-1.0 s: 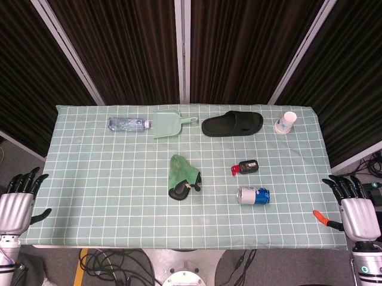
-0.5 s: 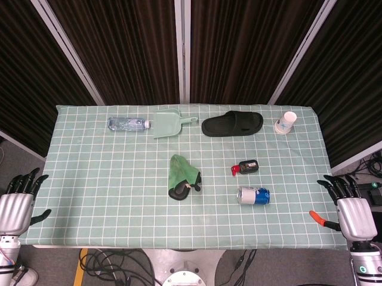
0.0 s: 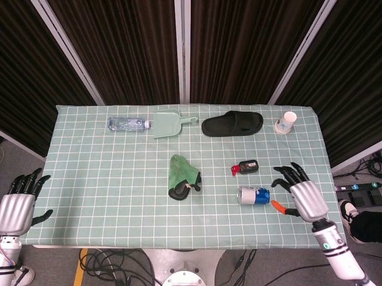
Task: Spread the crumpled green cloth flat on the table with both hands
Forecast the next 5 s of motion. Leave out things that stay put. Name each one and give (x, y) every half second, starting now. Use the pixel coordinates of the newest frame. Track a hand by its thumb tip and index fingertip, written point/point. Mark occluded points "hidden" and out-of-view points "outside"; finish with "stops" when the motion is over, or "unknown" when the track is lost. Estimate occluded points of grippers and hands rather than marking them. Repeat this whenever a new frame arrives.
green cloth with black trim: (183, 177) (183, 177) (183, 177) (182, 177) (180, 175) (174, 165) (164, 160) (158, 156) (152, 153) (150, 154) (154, 155)
left robot hand: (53, 210)/(50, 176) (48, 214)/(45, 179) (47, 213)/(43, 178) (52, 208)/(48, 175) (75, 194)/(73, 164) (108, 179)/(108, 151) (120, 180)/(119, 154) (134, 179)/(133, 156) (143, 174)/(139, 157) (139, 173)/(138, 159) (135, 171)/(135, 166)
right robot hand: (272, 201)/(272, 186) (211, 194)/(205, 181) (194, 186)/(185, 173) (188, 181)/(178, 172) (178, 164)/(172, 159) (171, 140)/(165, 134) (150, 143)/(142, 137) (139, 138)/(130, 132) (138, 137)/(131, 129) (140, 140)/(133, 133) (149, 143)/(145, 134)

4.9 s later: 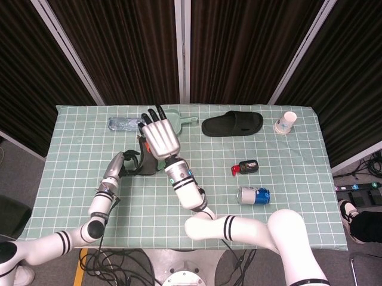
green cloth with black trim: (152, 155) (161, 154) (157, 152) (154, 131) (148, 155) (145, 171) (146, 179) (148, 185) (153, 194) stops
left robot hand: (137, 171)/(137, 166) (131, 170)/(128, 165) (118, 155)/(116, 149) (114, 133)/(109, 129) (111, 166)/(109, 162) (110, 189)/(108, 185) (108, 201)/(105, 197) (111, 210)/(110, 204) (114, 220)/(122, 194) (110, 210)/(116, 178) (62, 198)/(56, 166)
right robot hand: (145, 142)/(141, 133) (165, 146)/(162, 138) (181, 140)/(178, 133) (183, 130)/(181, 123) (178, 161)/(173, 155) (176, 183)/(170, 177) (176, 196)/(170, 189) (180, 204)/(173, 198) (185, 223)/(169, 200) (196, 217)/(182, 183) (268, 191)/(264, 166)

